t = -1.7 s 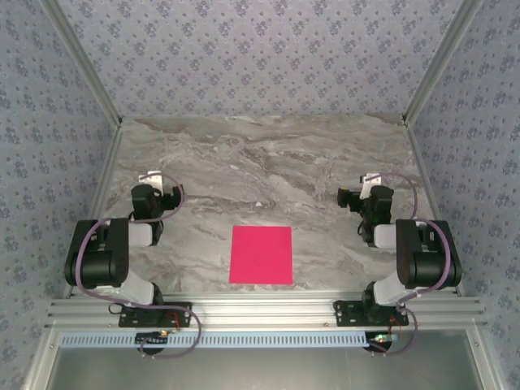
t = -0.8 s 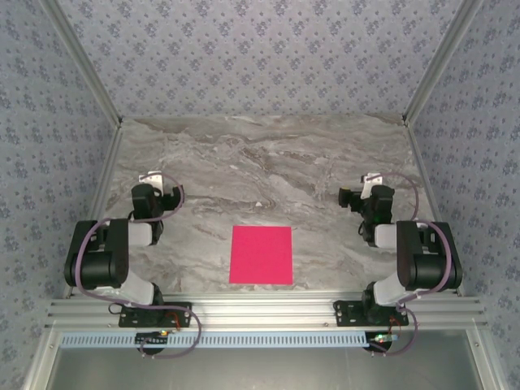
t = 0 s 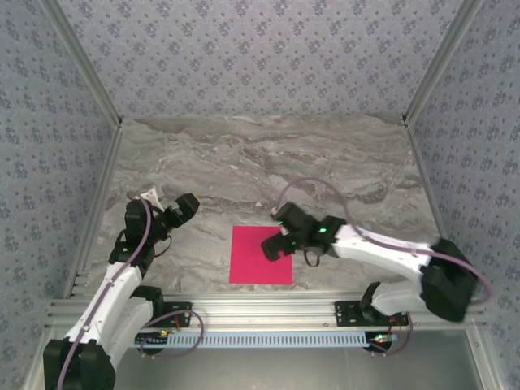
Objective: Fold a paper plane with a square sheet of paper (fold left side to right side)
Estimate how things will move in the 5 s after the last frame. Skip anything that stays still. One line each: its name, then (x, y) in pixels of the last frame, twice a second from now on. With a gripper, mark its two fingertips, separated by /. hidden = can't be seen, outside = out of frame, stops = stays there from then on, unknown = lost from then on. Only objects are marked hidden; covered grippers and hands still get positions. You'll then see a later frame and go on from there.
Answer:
red paper sheet: (261, 255) (262, 243) (262, 230) (263, 221) (263, 221) (263, 222) (263, 223) (258, 223) (258, 208) (259, 189) (260, 177)
robot's left gripper: (179, 210)/(195, 197) (177, 219)/(193, 205) (178, 222)/(194, 207) (192, 221)/(206, 206) (239, 227)/(252, 216) (245, 233)/(258, 224) (243, 237)/(254, 230) (243, 237)/(252, 231) (223, 211)/(233, 201) (221, 186)/(228, 174) (248, 165)/(250, 161)
robot's right gripper: (268, 247)/(293, 234) (256, 261)/(280, 245) (252, 239)/(276, 227) (250, 212)/(273, 201) (265, 204)/(291, 197) (263, 211)/(289, 205) (256, 216)/(281, 210) (254, 219)/(272, 215) (252, 222)/(258, 221) (257, 187)/(260, 187) (260, 175)/(261, 176)

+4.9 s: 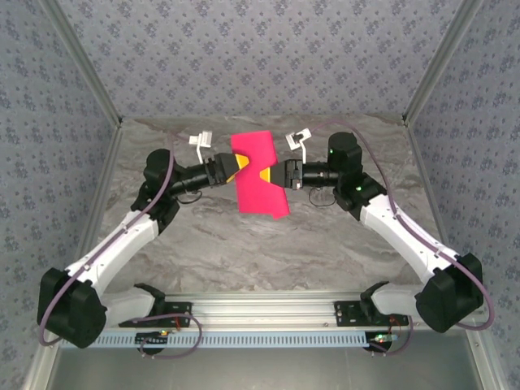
red paper sheet: (260, 174) (259, 187) (257, 201) (257, 212) (260, 212) (264, 211) stops
robot's left gripper: (244, 166)/(247, 160) (250, 173)/(250, 173) (241, 202)/(241, 202) (238, 202)/(242, 200) (256, 200)/(264, 195) (260, 201)/(265, 198) (261, 199)/(264, 197) (250, 208)/(260, 203) (255, 212)/(264, 209) stops
robot's right gripper: (259, 176)/(261, 176) (274, 177)/(283, 179) (282, 204)/(289, 206) (272, 217)/(276, 218) (270, 216)/(276, 217) (274, 200)/(281, 204) (267, 204)/(270, 206) (273, 210)/(274, 211) (274, 211)/(279, 214) (283, 202)/(294, 204) (284, 205)/(296, 207)

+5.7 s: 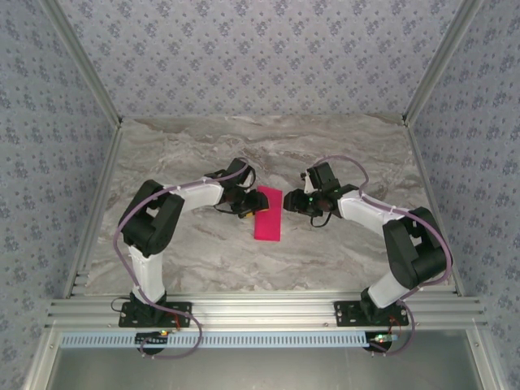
robot's right gripper: (285, 205)/(296, 208) (285, 205)/(296, 207) (283, 207)/(289, 209) (279, 215)/(282, 216) (292, 207)/(297, 208) (293, 208)/(297, 209) (293, 208)/(297, 209) (293, 208)/(297, 209) (292, 208)/(297, 210) (291, 209)/(296, 210) (279, 214)/(282, 215)

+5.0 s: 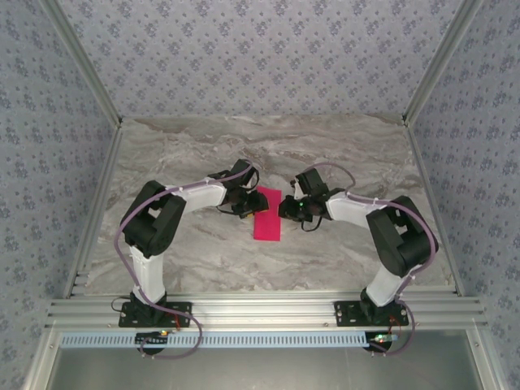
robot's left gripper: (255, 214)/(265, 210) (255, 214)/(265, 210) (247, 213)/(259, 209) (264, 212)/(268, 211) (259, 218)/(261, 217) (251, 212)/(253, 211) (264, 217)/(266, 216) (264, 217)/(266, 216) (263, 217)/(266, 216) (258, 227)/(260, 227) (251, 246)/(253, 246)
robot's right gripper: (279, 214)/(282, 215) (276, 217)/(278, 218) (277, 218)/(280, 218) (277, 218)/(279, 218) (277, 218)/(280, 218) (277, 218)/(279, 218) (277, 218)/(279, 218) (273, 202)/(275, 202) (267, 202)/(269, 202) stops

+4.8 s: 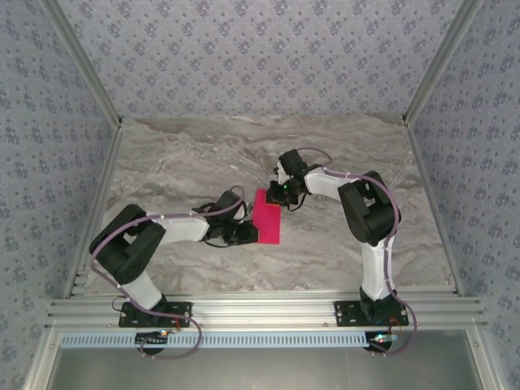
robot's left gripper: (255, 240)/(257, 239) (253, 230)/(256, 229) (259, 223)/(261, 222) (260, 228)/(263, 227) (261, 228)/(264, 227) (261, 227)/(264, 226) (265, 217)/(268, 216) (260, 209)/(263, 208) (259, 196)/(262, 195) (256, 187)/(259, 186) (246, 181)/(250, 180)
robot's right gripper: (267, 203)/(269, 203) (267, 203)/(269, 203) (267, 203)/(269, 203) (263, 194)/(268, 195) (271, 217)/(275, 217) (273, 236)/(276, 236) (275, 235)/(279, 235) (276, 236)/(279, 235) (276, 234)/(279, 233) (279, 234)/(281, 234) (279, 229)/(290, 227)

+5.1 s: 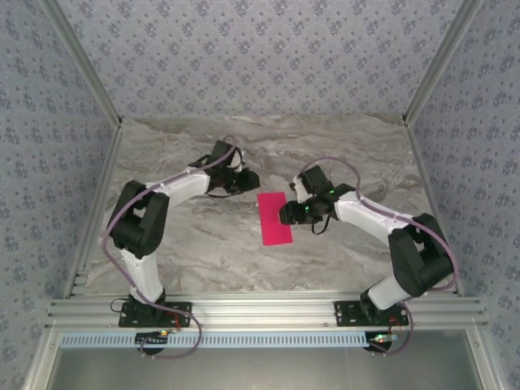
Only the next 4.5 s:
robot's left gripper: (255, 187)/(259, 185) (263, 201)/(267, 199) (263, 201)/(267, 200) (260, 202)/(265, 200) (260, 208)/(271, 210) (278, 232)/(293, 241) (276, 229)/(290, 238) (280, 233)/(283, 235) (277, 232)/(277, 232) (274, 228)/(274, 228)
robot's right gripper: (282, 220)/(295, 219) (287, 219)/(301, 222) (283, 227)/(293, 232) (277, 222)/(286, 227) (273, 206)/(279, 210) (272, 204)/(278, 209) (272, 204)/(278, 209) (273, 205)/(279, 210) (274, 198)/(283, 204) (291, 200)/(297, 203)

